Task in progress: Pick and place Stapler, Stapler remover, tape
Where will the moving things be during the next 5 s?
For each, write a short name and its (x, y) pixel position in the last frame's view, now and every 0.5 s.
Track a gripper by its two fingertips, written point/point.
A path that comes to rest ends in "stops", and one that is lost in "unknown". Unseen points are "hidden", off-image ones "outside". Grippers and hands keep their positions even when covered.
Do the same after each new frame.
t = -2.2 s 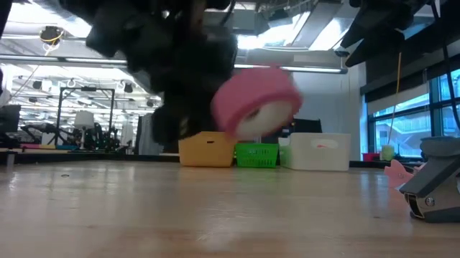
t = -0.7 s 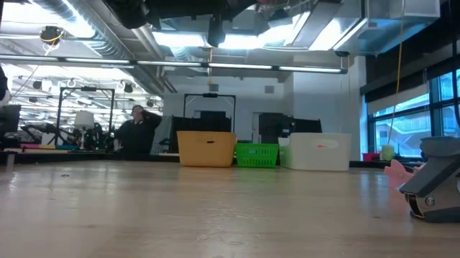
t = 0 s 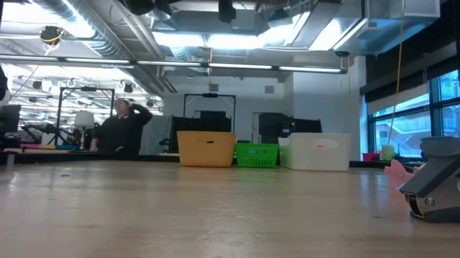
pink tape roll: hidden hidden hidden hidden (313, 89) (310, 119) hidden hidden hidden hidden hidden
robot's left gripper: outside outside outside outside outside outside outside outside (273, 14)/outside (290, 62)/(302, 23) (306, 82)/(322, 35)
robot's right gripper: outside outside outside outside (318, 56)/(319, 58) (298, 118)/(299, 119) (306, 154)/(307, 154) (299, 115)/(308, 120) (356, 62)/(362, 84) (350, 39)/(353, 69) (375, 62)/(386, 90)

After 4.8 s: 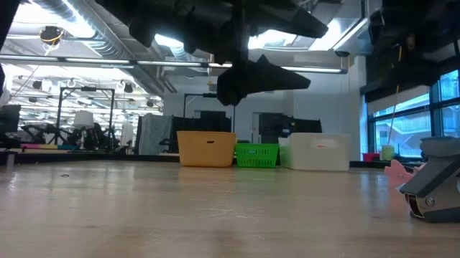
pink staple remover: (404, 175) (404, 175) (404, 175) (404, 175) (404, 175) (405, 171) (408, 166) (411, 160) hidden hidden hidden
robot's left gripper: (306, 83)/(322, 36) (303, 92)/(319, 51) (308, 82)/(324, 41) (311, 76)/(327, 33) (312, 73)/(328, 29) (312, 73)/(328, 28) (312, 73)/(328, 28) (312, 73)/(328, 28) (325, 27)/outside outside outside
robot's right gripper: (373, 58)/(381, 88) (401, 88)/(418, 110) (424, 124)/(449, 143) (420, 147)/(445, 161) (418, 157)/(440, 168) (410, 160)/(426, 168) (415, 162)/(426, 168) (417, 159)/(417, 159) (374, 33)/(374, 34) outside outside

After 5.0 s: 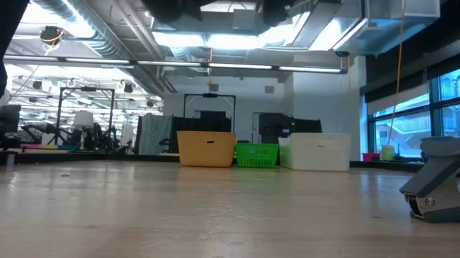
pink staple remover: hidden hidden hidden hidden hidden (284, 50) (212, 128) (206, 140) hidden hidden hidden
robot's left gripper: outside outside outside outside outside (280, 52)/(280, 52) (211, 121)/(211, 121) (205, 145)/(205, 145) (211, 122)/(214, 122) (228, 65)/(232, 43) outside

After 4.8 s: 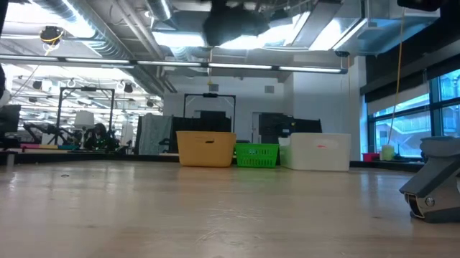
gray stapler: (437, 183) (437, 183) (437, 183) (437, 183) (437, 183) (437, 183) (437, 183) (438, 183) (443, 185) (448, 188) (404, 82)
robot's left gripper: (256, 29)/outside (325, 40)/outside (352, 55)/outside (351, 126)/(356, 82) (273, 129)/(278, 103) (227, 30)/(229, 8) outside outside outside stops
robot's right gripper: outside outside outside outside outside outside/(451, 79) (435, 36)/(406, 91) (411, 101)/(404, 127) outside/(449, 162) (459, 133)/(454, 147) (417, 74)/(417, 75)

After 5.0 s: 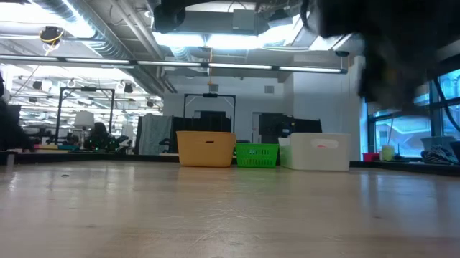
gray stapler: (404, 82) hidden hidden hidden hidden hidden hidden hidden (203, 94) hidden hidden
robot's left gripper: outside outside outside outside outside outside outside outside (204, 110)/(204, 110) (199, 139)/(199, 139) (207, 145)/(207, 146)
robot's right gripper: (417, 74)/(417, 75) outside outside outside outside outside outside outside outside outside/(316, 5) outside/(315, 4)

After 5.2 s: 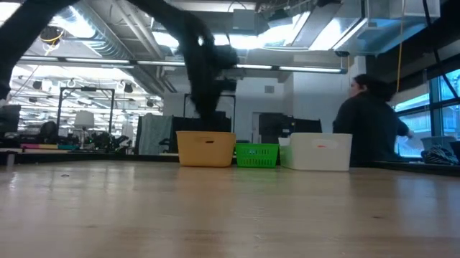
robot's left gripper: (207, 138)/(207, 139) outside outside (139, 19)/(137, 8) (121, 44)/(120, 34) (117, 56)/(115, 48) (119, 84)/(118, 78) (119, 86)/(119, 81) (106, 84)/(113, 77) stops
robot's right gripper: outside/(318, 7) (325, 3)/(331, 10) (323, 7)/(329, 14) (324, 7)/(329, 15) (325, 8)/(330, 15) (320, 6)/(326, 13) (313, 2)/(319, 11) outside/(305, 4) (294, 36)/(295, 48) (318, 69)/(318, 69) (349, 42)/(349, 42)

